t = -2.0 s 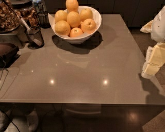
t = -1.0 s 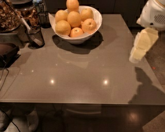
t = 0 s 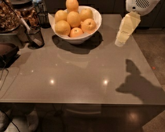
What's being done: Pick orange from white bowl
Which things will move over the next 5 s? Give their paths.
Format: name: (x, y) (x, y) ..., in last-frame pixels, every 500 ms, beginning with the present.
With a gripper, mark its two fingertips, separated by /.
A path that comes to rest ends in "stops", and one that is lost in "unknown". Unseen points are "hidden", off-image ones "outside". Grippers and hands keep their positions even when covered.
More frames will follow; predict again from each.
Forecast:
robot gripper: (119, 45)/(128, 11) (107, 37)/(117, 7) (97, 32)/(106, 5) (93, 29)/(101, 4) (87, 26)/(94, 4) (83, 26)/(90, 7) (81, 27)/(89, 9) (83, 27)/(90, 10) (84, 28)/(91, 12) (84, 30)/(91, 14) (84, 31)/(91, 15)

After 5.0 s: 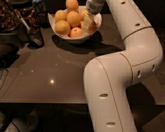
robot gripper: (84, 31)/(91, 15) (84, 33)/(91, 17) (85, 34)/(91, 18) (85, 28)/(88, 18) (84, 20)/(86, 17) (83, 20)/(85, 17) (83, 20)/(85, 18) (83, 22)/(85, 16) (81, 28)/(87, 11) (81, 27)/(87, 10) (82, 26)/(89, 8)

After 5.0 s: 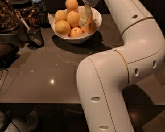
robot gripper: (82, 26)/(89, 8) (83, 27)/(90, 10) (83, 29)/(90, 13) (84, 31)/(90, 16) (85, 32)/(91, 18) (86, 33)/(91, 18) (87, 35)/(91, 21) (88, 33)/(91, 21) (88, 33)/(91, 21) (87, 32)/(90, 21) (86, 31)/(90, 19)

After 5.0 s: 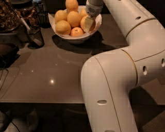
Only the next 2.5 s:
orange: (88, 23) (87, 19) (87, 14) (85, 12) (83, 11) (81, 13)
robot gripper: (86, 31)/(90, 19) (85, 27)/(89, 15) (85, 23)/(89, 10) (83, 22)/(87, 8) (81, 21)/(84, 7) (78, 25)/(82, 9)

